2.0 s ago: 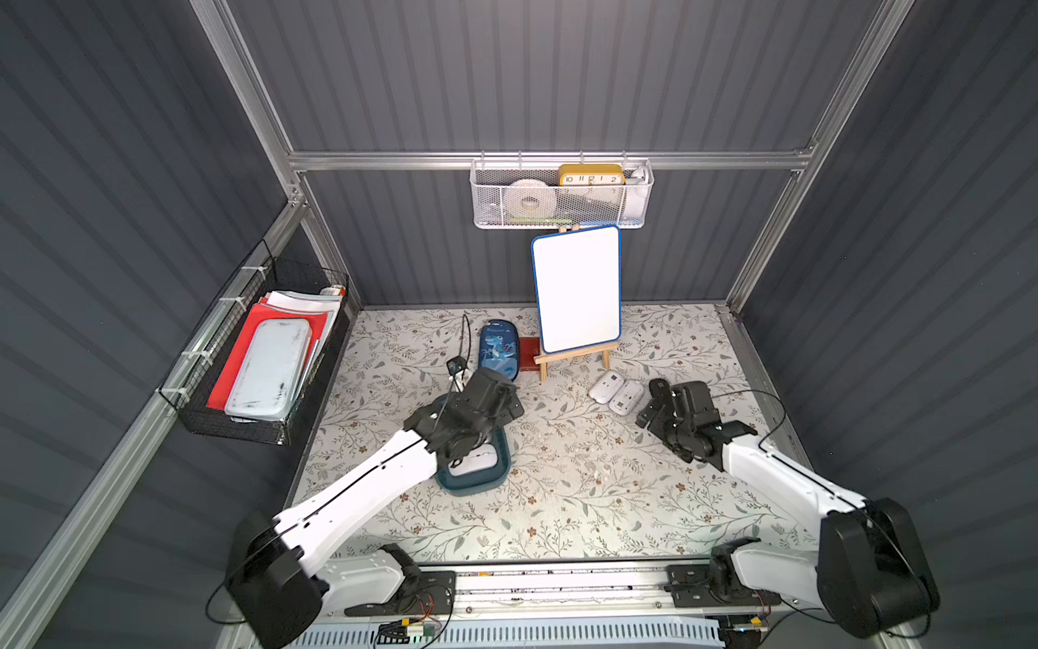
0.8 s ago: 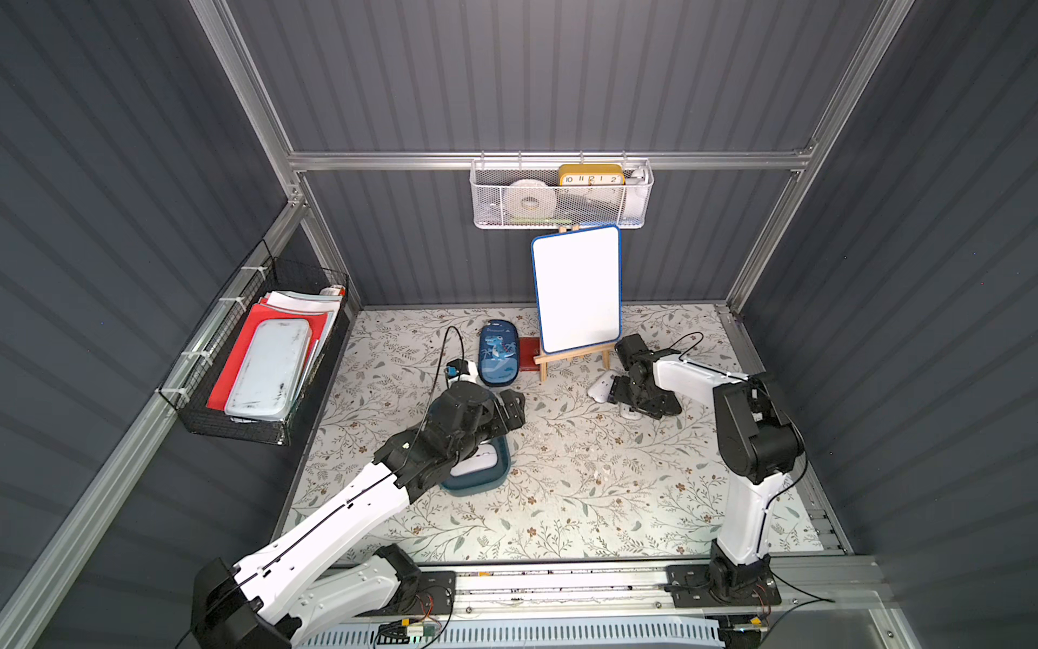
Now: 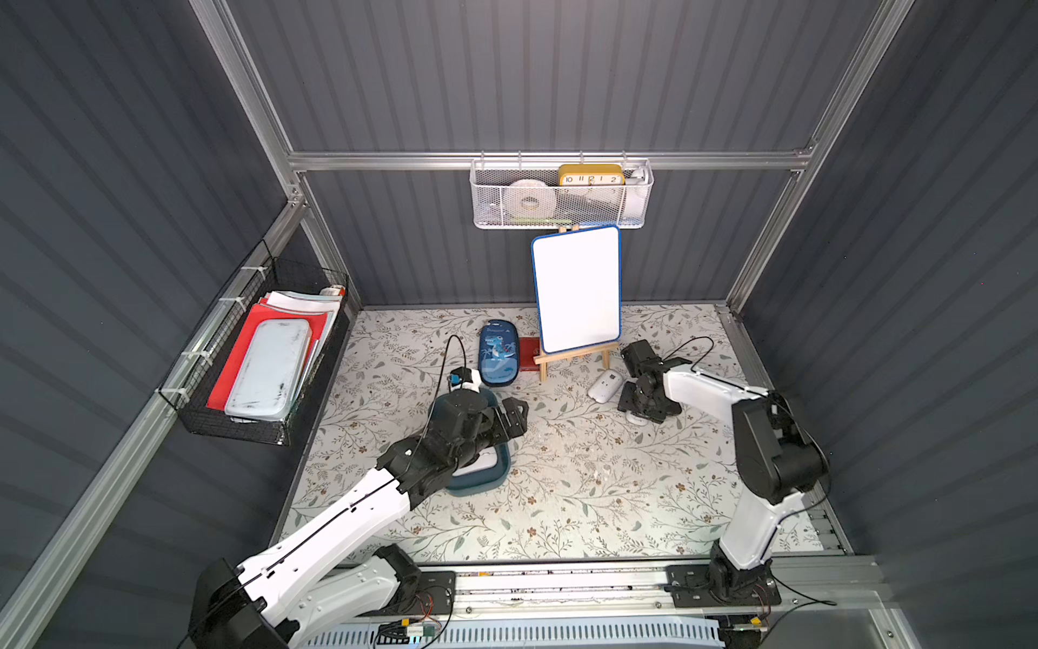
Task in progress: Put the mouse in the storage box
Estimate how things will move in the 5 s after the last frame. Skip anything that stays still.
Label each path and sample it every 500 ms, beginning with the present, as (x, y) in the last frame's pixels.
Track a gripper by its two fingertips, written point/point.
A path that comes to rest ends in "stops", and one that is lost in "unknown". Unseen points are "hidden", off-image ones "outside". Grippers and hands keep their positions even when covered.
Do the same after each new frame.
white computer mouse: (637, 410) (625, 409) (604, 437) (593, 448) (593, 450) (579, 448) (532, 439) (477, 433) (476, 439) (485, 433) (488, 435)
robot's left gripper: (487, 415)/(524, 404) (513, 411)/(544, 404) (540, 413)/(567, 411) (563, 428)/(588, 428) (588, 439)/(606, 439) (588, 440)/(596, 440) (495, 406)/(504, 402) (457, 418)/(465, 414) (452, 423)/(473, 417) (455, 391)/(486, 379) (447, 383)/(483, 367)
robot's right gripper: (626, 408)/(647, 414) (616, 421)/(638, 421) (588, 463)/(606, 451) (583, 466)/(600, 451) (582, 467)/(598, 453) (579, 471)/(601, 451) (581, 465)/(609, 446) (581, 463)/(610, 445) (580, 463)/(609, 445) (579, 461)/(610, 442) (605, 401)/(643, 398)

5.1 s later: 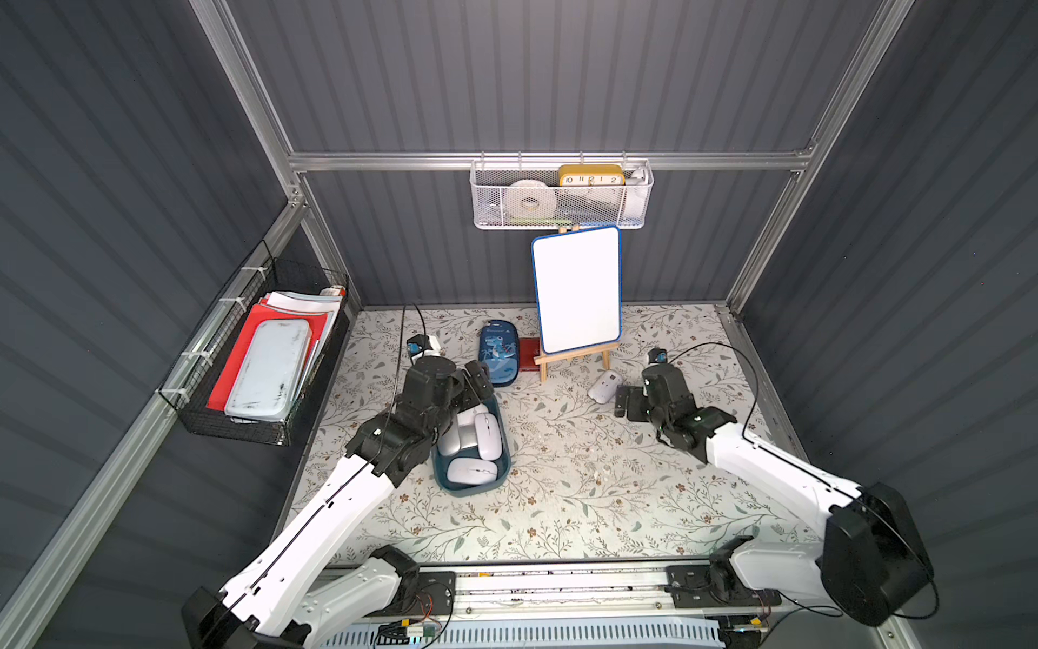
black computer mouse: hidden (663, 396) (663, 396) (662, 396) (662, 394) (633, 403) (610, 439) (604, 458) stops
robot's left gripper: (447, 380)/(483, 365) (448, 378)/(485, 363) (450, 378)/(488, 364) (450, 378)/(488, 364) (454, 379)/(491, 365) (479, 380)/(512, 374) (503, 389)/(531, 389) (541, 397)/(566, 400) (582, 420)/(607, 423) (606, 447)/(629, 449) (607, 449)/(617, 450)
robot's right gripper: (616, 393)/(655, 394) (650, 396)/(687, 403) (647, 401)/(681, 409) (650, 398)/(673, 404) (650, 398)/(670, 404) (622, 402)/(642, 402) (594, 476)/(608, 463) stops

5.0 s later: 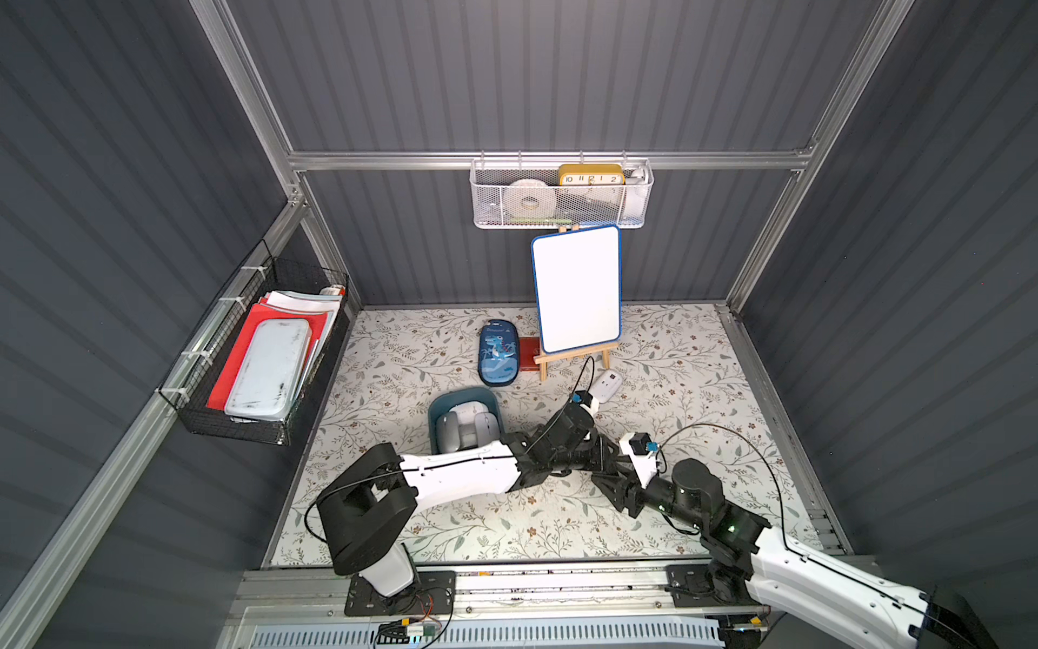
black computer mouse: (605, 459) (575, 457) (509, 451) (469, 448) (465, 457) (459, 464) stops
robot's left gripper: (607, 449)/(617, 450) (579, 434)/(588, 433) (494, 427)/(504, 423) (454, 431)/(464, 427) (446, 441)/(468, 434) (450, 414)/(482, 402) (442, 374)/(480, 362) stops
robot's right gripper: (594, 476)/(607, 460) (591, 476)/(612, 452) (592, 474)/(614, 452) (592, 474)/(614, 452) (592, 474)/(614, 452) (592, 474)/(614, 452) (608, 448)/(642, 439) (600, 393)/(637, 398) (592, 385)/(626, 400) (590, 387)/(620, 399) (595, 391)/(615, 394)

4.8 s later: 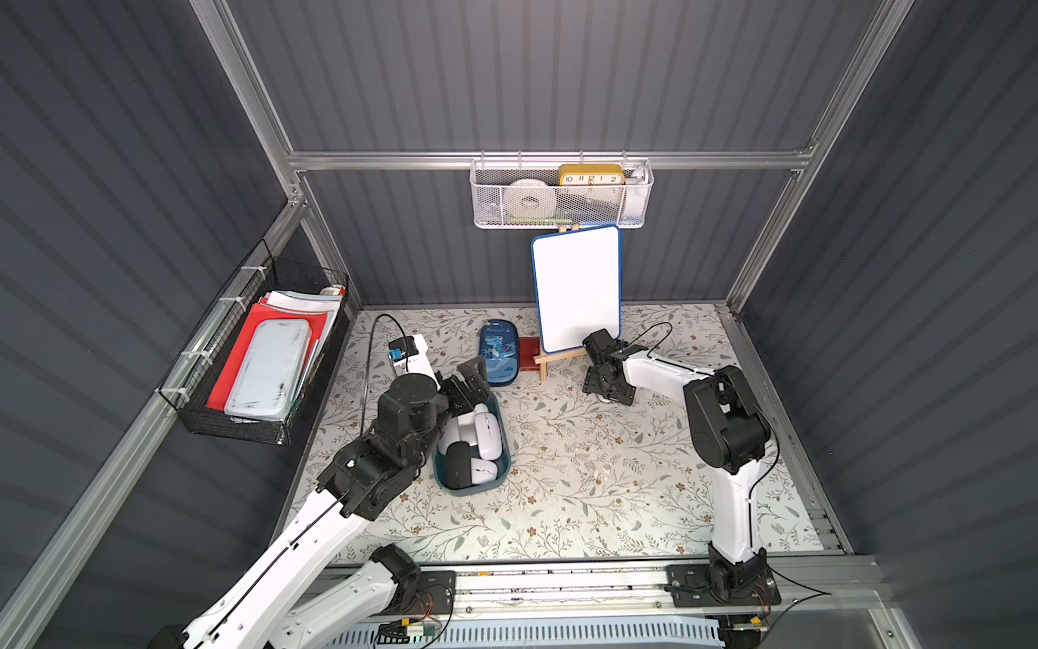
silver-white computer mouse: hidden (605, 386) (608, 386) (592, 442) (587, 463) (588, 465) (589, 466) (590, 466) (589, 467) (554, 429) (503, 419)
robot's left gripper: (438, 372)/(479, 358) (441, 373)/(483, 359) (459, 375)/(498, 365) (500, 390)/(530, 387) (562, 423)/(589, 426) (563, 426)/(589, 426) (573, 450)/(594, 450) (584, 454)/(594, 454) (581, 453)/(589, 453) (544, 410)/(553, 408) (480, 410)/(490, 406)
robot's right gripper: (592, 389)/(619, 396) (593, 391)/(613, 394) (597, 396)/(618, 398) (585, 458)/(601, 445) (578, 479)/(592, 460) (580, 480)/(593, 461) (579, 481)/(592, 462) (579, 481)/(592, 462) (576, 484)/(596, 457) stops

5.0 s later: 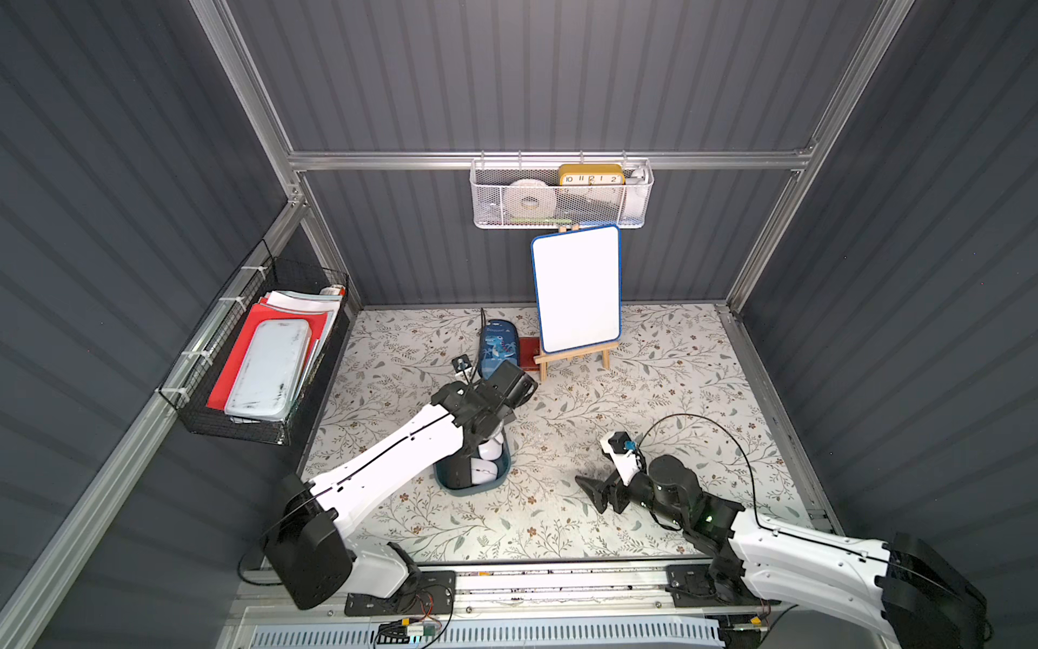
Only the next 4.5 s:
silver-white computer mouse: (500, 419) (472, 420) stops
robot's left gripper: (478, 410)/(487, 406) (446, 405)/(455, 402) (451, 394)/(460, 393) (456, 398)/(464, 398) (455, 401)/(477, 399) (466, 383)/(500, 376) (405, 365)/(447, 344) (360, 376)/(399, 354) (372, 366)/(412, 354) (370, 360)/(410, 352)
robot's right gripper: (577, 479)/(601, 451) (577, 479)/(601, 452) (577, 479)/(601, 452) (576, 479)/(600, 451) (576, 479)/(600, 452) (576, 479)/(600, 451) (606, 430)/(643, 414) (685, 408)/(729, 417) (688, 400)/(725, 411) (677, 381)/(716, 390)

